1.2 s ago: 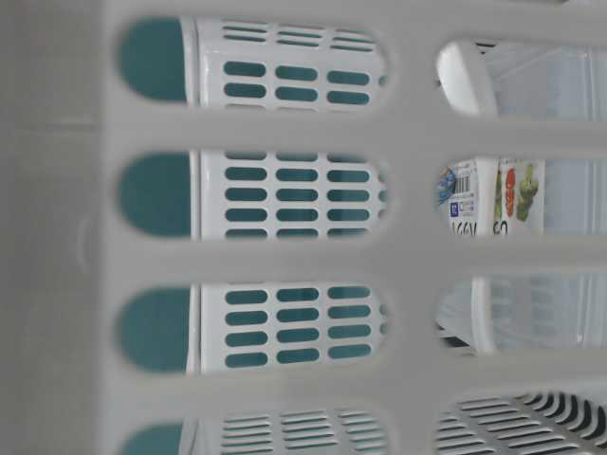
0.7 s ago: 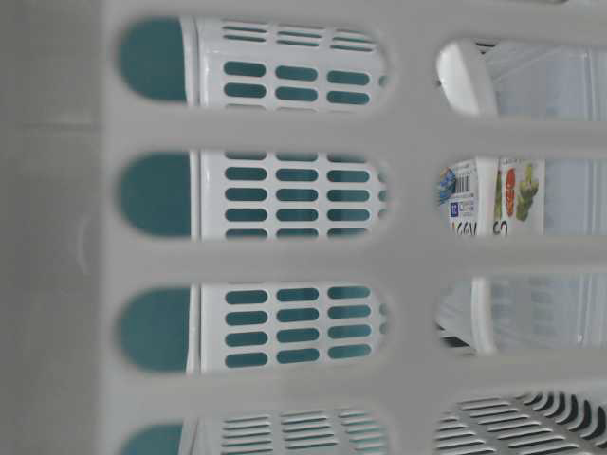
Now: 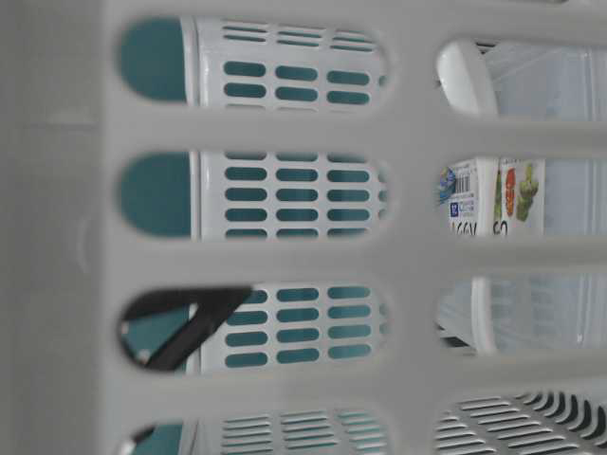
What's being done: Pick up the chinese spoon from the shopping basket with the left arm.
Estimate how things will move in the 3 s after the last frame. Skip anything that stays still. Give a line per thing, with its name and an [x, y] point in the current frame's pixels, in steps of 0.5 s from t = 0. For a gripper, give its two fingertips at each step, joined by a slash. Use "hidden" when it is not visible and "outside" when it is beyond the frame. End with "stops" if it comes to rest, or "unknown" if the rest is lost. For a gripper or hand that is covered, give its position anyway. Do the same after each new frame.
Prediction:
white chinese spoon: [478, 190] [478, 190] [478, 190] [433, 188] [362, 188] [268, 193] [174, 197]
black robot gripper: [269, 269]/[256, 279] [376, 227]/[367, 253] [498, 215]/[498, 236] [467, 206]/[470, 223] [386, 201]/[390, 215] [291, 202]/[296, 219] [195, 203]/[202, 222]

